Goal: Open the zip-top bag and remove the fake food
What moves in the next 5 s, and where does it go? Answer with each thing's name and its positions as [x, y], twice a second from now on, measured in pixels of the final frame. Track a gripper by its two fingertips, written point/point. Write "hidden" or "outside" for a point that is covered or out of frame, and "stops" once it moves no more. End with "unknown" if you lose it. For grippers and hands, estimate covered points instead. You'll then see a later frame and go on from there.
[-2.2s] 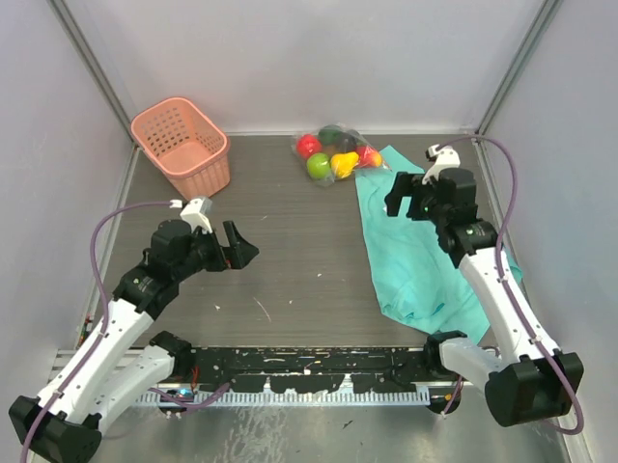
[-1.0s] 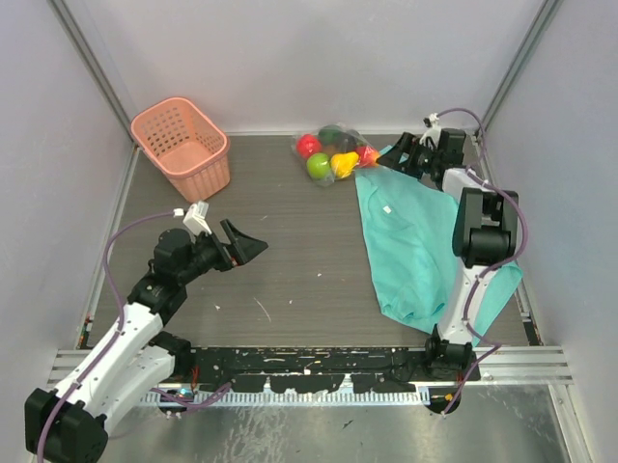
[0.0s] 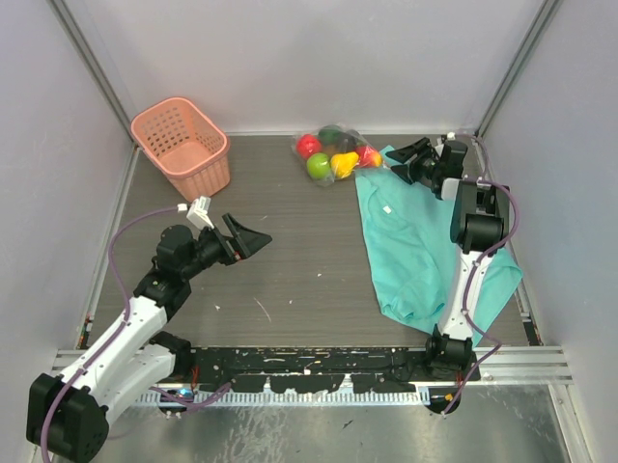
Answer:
clear zip-top bag of fake food: [338, 153] [338, 153] [338, 152] [329, 182] [313, 234] [286, 247] [285, 247] [285, 247] [285, 247] [294, 244] [297, 241]
robot's left gripper: [252, 243]/[269, 236] [252, 244]/[269, 236] [252, 244]/[269, 237] [250, 240]/[268, 235] [245, 244]/[264, 239] [237, 254]/[260, 245] [232, 244]/[248, 233] [245, 232]/[253, 226] [256, 226]/[256, 226] [280, 211]/[281, 212] [295, 211]/[295, 212]
robot's right gripper: [386, 155]/[391, 168] [383, 160]/[385, 169] [383, 166]/[383, 166] [368, 118]/[368, 118] [302, 219]/[304, 212] [326, 226]/[327, 209] [325, 229]/[327, 212] [326, 230]/[329, 214] [327, 231]/[329, 214] [330, 236]/[331, 211] [330, 229]/[331, 198]

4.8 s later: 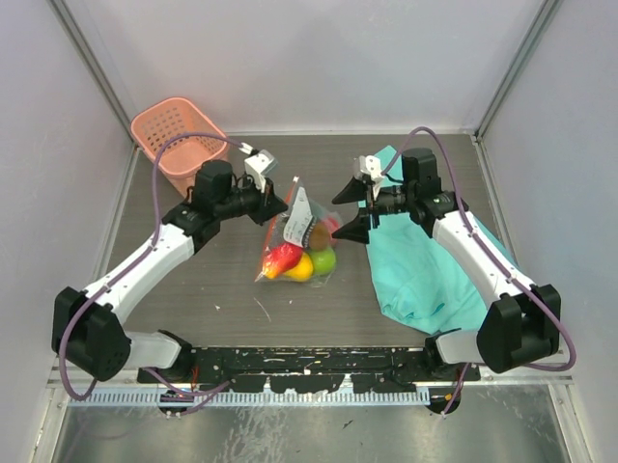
clear zip-top bag of fake food: [299, 238] [293, 247] [292, 252] [296, 254] [301, 255] [307, 256] [317, 254] stops
robot's left gripper: [287, 206]/[288, 207] [297, 217]/[298, 218] [298, 225]/[299, 227] [299, 232]/[299, 233] [284, 223]/[302, 237] [294, 201]/[312, 207] [314, 203]/[325, 206] [326, 212]/[333, 216] stops
robot's right gripper: [332, 234]/[332, 203] [325, 228]/[327, 198] [314, 238]/[313, 212] [311, 226]/[311, 225] [314, 225]/[314, 225] [321, 226]/[321, 226] [326, 224]/[326, 224] stops

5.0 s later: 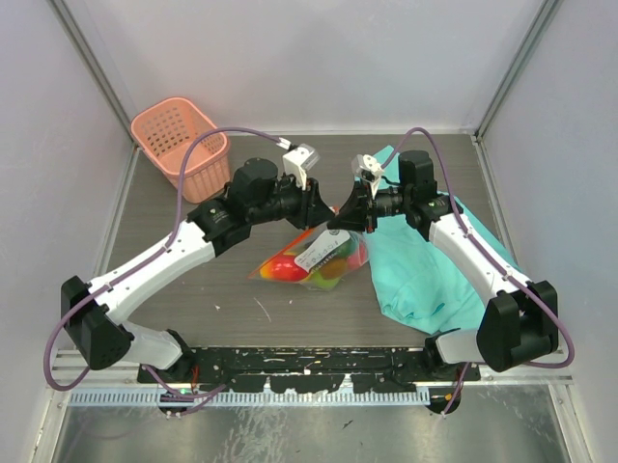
clear zip-top bag of fake food: [317, 254] [318, 253] [320, 251] [323, 248] [325, 246] [326, 245] [326, 243] stops
robot's left gripper: [328, 210]/[334, 213] [331, 211]/[332, 212] [325, 214]/[326, 215] [317, 220]/[318, 221] [310, 226]/[311, 227] [305, 232]/[306, 233] [298, 239]/[299, 240] [294, 241]/[295, 242] [289, 245]/[290, 246] [285, 248]/[286, 249] [280, 250]/[282, 251]
robot's right gripper: [327, 225]/[327, 225] [330, 224]/[330, 224] [332, 220]/[332, 220] [335, 217]/[335, 217] [337, 215]/[337, 215] [339, 214]/[339, 214] [341, 212]/[341, 212] stops

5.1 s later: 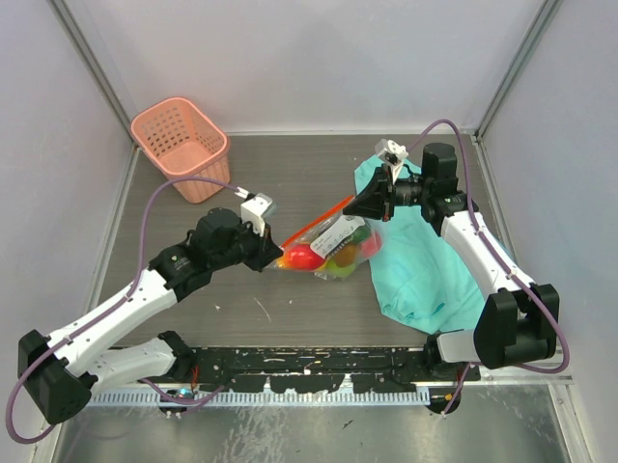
robot's left gripper: [279, 250]/[280, 251] [274, 249]/[275, 250] [270, 250]/[272, 251] [266, 250]/[268, 251] [263, 251]/[265, 252] [243, 246]/[273, 257] [281, 225]/[293, 231] [299, 226]/[306, 230] [306, 232]/[310, 234] [305, 236]/[310, 240] [306, 240]/[313, 246]
robot's right gripper: [344, 209]/[344, 209] [344, 209]/[344, 209] [344, 209]/[344, 209] [344, 209]/[344, 209] [344, 209]/[344, 209] [346, 211]/[346, 211] [340, 218]/[340, 218] [337, 224]/[337, 224] stops

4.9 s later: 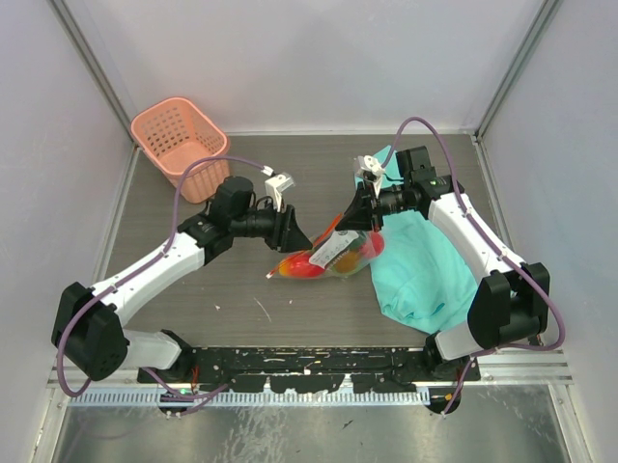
robot's left gripper: [306, 240]/[313, 246] [306, 241]/[311, 245] [305, 240]/[310, 243] [299, 234]/[307, 239] [302, 233]/[308, 237] [304, 236]/[309, 239] [305, 237]/[309, 239] [309, 243]/[316, 249] [305, 241]/[314, 248] [298, 231]/[304, 235] [303, 235]/[307, 238]

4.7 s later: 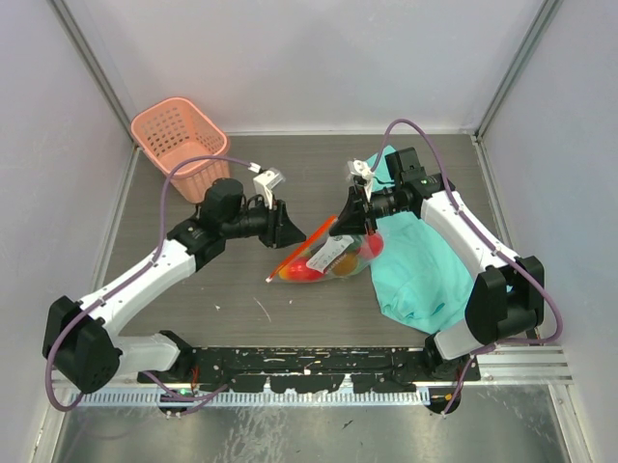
clear zip-top bag of fake food: [326, 252] [326, 252] [326, 252] [327, 252] [328, 249] [326, 236] [325, 235] [326, 236] [335, 238] [344, 241] [343, 243]
robot's left gripper: [301, 233]/[306, 237] [305, 238]/[309, 240] [307, 240]/[311, 242] [308, 244]/[312, 247] [313, 246]/[313, 247] [311, 210]/[312, 211] [307, 214]/[308, 214] [311, 215]/[312, 215] [320, 203]/[320, 203] [342, 179]/[343, 179] [301, 254]/[302, 253]
robot's right gripper: [329, 233]/[329, 233] [328, 233]/[328, 233] [328, 233]/[328, 233] [328, 233]/[328, 233] [329, 234]/[328, 222] [363, 202]/[372, 184] [329, 208]/[340, 196] [320, 206]/[332, 196] [340, 190]/[340, 190] [356, 143]/[356, 143] [320, 227]/[320, 227]

